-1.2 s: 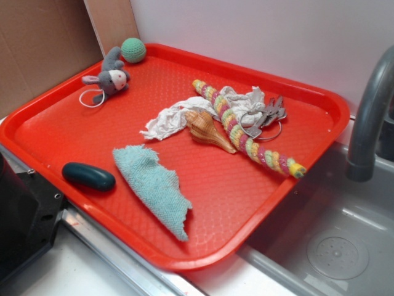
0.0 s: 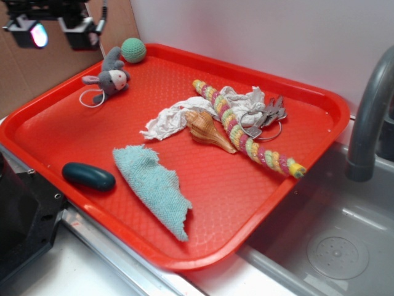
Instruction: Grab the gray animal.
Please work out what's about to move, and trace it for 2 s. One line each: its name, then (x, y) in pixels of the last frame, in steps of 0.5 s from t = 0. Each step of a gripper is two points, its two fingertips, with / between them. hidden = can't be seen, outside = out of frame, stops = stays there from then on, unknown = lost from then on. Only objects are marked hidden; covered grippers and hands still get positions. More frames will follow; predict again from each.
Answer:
gray plush donkey: (110, 76) (112, 77) (107, 72) (79, 45) (44, 9)
robot's right gripper: (43, 46)/(85, 47) (88, 61)/(125, 64) (109, 76)/(135, 80) (66, 19)/(91, 25) (42, 4)/(57, 7)

